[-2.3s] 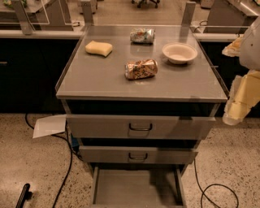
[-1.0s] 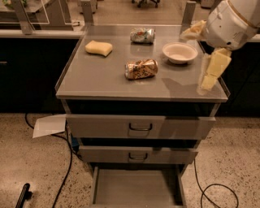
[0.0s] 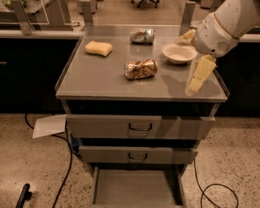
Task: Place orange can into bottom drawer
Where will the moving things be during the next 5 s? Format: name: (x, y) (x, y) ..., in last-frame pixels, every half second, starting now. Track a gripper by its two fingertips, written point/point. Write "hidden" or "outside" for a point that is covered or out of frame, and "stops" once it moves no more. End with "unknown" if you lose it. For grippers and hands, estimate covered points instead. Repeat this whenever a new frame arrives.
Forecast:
orange can: (141, 69) (141, 69) (141, 69) (141, 69) (141, 69) (141, 69) (141, 70) (141, 71) (143, 70) (156, 65) (161, 70)
robot gripper: (189, 93)/(175, 42) (178, 89)/(166, 42) (165, 84)/(150, 41) (154, 83)/(138, 44) (147, 83)/(133, 51) (141, 82)/(130, 60) (138, 80)/(130, 64) (136, 78)/(130, 65) (139, 78)/(132, 64) (149, 74)/(144, 57) (153, 79)/(150, 60)

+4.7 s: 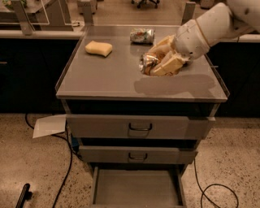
orange can: (160, 64) (162, 72) (164, 81) (167, 94) (169, 115) (172, 136) (173, 154) (172, 157) (171, 167) (167, 174) (163, 178)
robot gripper: (152, 73)/(147, 54) (153, 82)/(151, 62) (155, 91)/(155, 70) (156, 103)/(159, 82) (158, 122)/(164, 103) (161, 141)/(170, 125) (163, 156)/(174, 142) (163, 158)/(174, 145) (163, 167)/(174, 155) (160, 172)/(169, 162) (156, 176)/(165, 167)

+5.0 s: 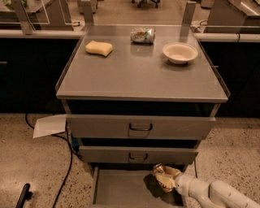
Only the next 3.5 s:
orange can: (163, 178) (163, 179) (163, 182) (161, 186) (158, 189) stops
robot gripper: (156, 176)/(165, 167) (156, 177)/(165, 168) (155, 179)/(164, 172) (154, 183)/(162, 177) (154, 186)/(160, 182) stops

